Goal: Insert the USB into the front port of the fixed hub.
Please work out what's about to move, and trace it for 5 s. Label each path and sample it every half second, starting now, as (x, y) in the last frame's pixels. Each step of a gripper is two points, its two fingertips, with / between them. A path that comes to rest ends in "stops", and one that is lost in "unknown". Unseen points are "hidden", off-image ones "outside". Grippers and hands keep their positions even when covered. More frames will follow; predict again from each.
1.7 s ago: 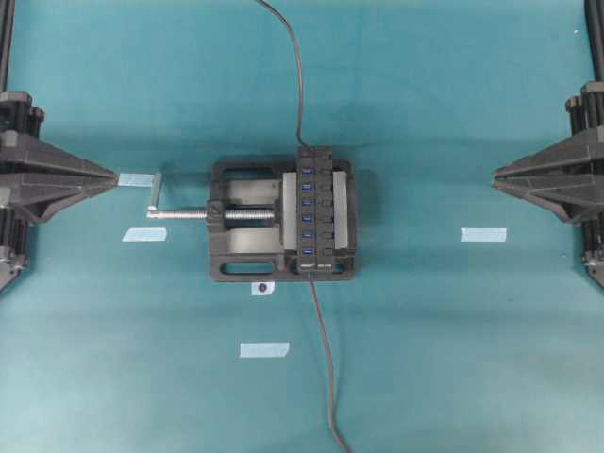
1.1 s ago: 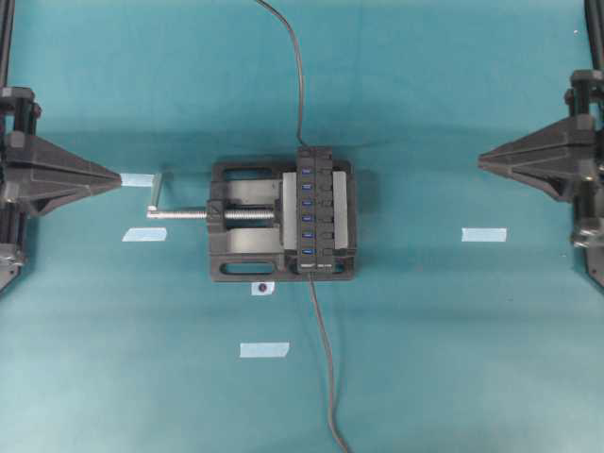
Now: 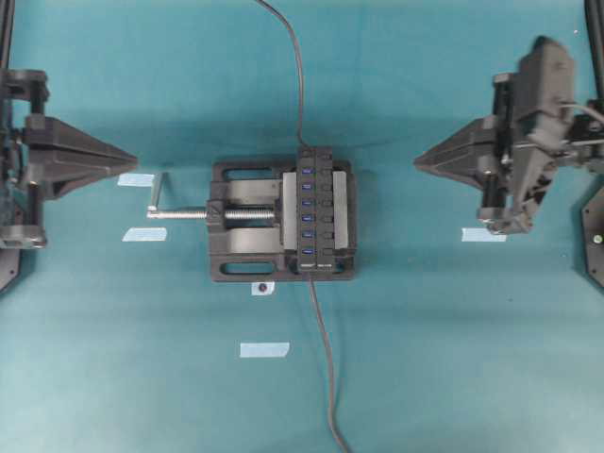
robot's right gripper: (419, 161)/(419, 161) (393, 156)/(393, 156) (369, 150)/(369, 150) (356, 149)/(356, 149) (337, 145)/(337, 145) (328, 147)/(328, 145) (321, 174)/(335, 121) (309, 175)/(320, 120) (304, 178)/(314, 124) (300, 175)/(308, 124) (301, 171)/(309, 122)

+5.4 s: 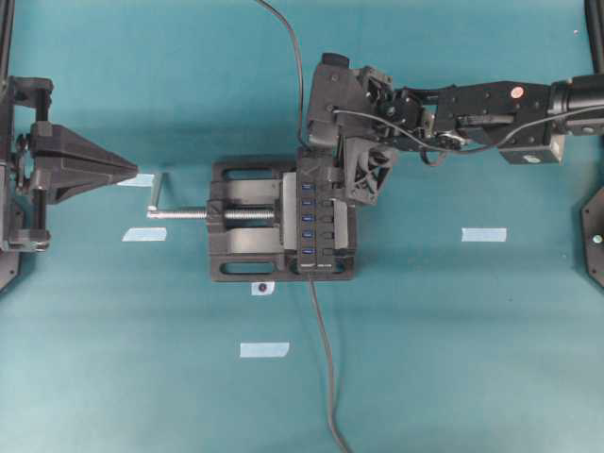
black USB plug with cable: (307, 152) (307, 152) (307, 152) (305, 151) (304, 151) (304, 152) (306, 158) (307, 168) (306, 193) (307, 214) (309, 229)
robot's right gripper: (301, 169)/(308, 125) (302, 167)/(308, 128) (300, 149)/(302, 141) (301, 148)/(302, 143) (295, 148)/(295, 143) (296, 149)/(297, 144) (302, 155)/(303, 151) (305, 164)/(306, 159) (301, 194)/(302, 189) (302, 216)/(303, 211) (304, 227)/(305, 223)

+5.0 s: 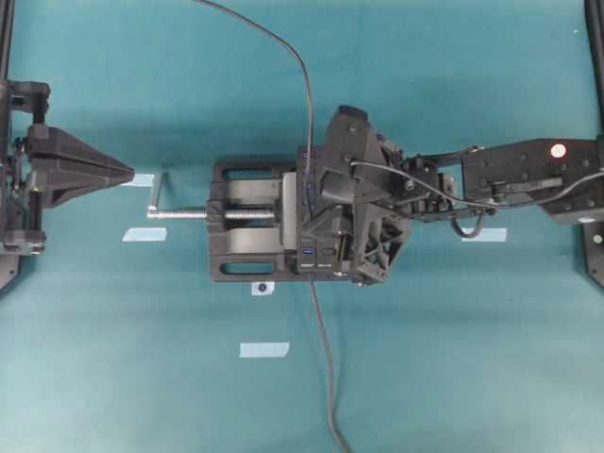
black USB plug with cable: (309, 229) (307, 237) (306, 242) stops
robot's right gripper: (304, 227)/(305, 223) (302, 239)/(303, 234) (300, 239)/(301, 235) (300, 239)/(301, 235) (301, 240)/(301, 235) (304, 240)/(304, 236) (302, 241)/(303, 236) (302, 241)/(303, 236) (304, 244)/(305, 240) (304, 246)/(305, 241) (306, 252)/(307, 248)

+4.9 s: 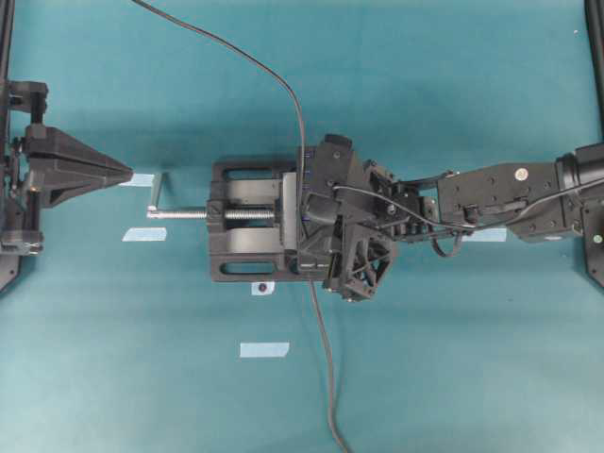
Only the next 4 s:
robot's right gripper: (307, 252)/(308, 247) (307, 252)/(307, 248) (307, 253)/(308, 248) (307, 254)/(308, 250) (306, 255)/(308, 249) (307, 280)/(314, 245) (307, 284)/(315, 240) (305, 273)/(313, 229) (311, 267)/(319, 222)

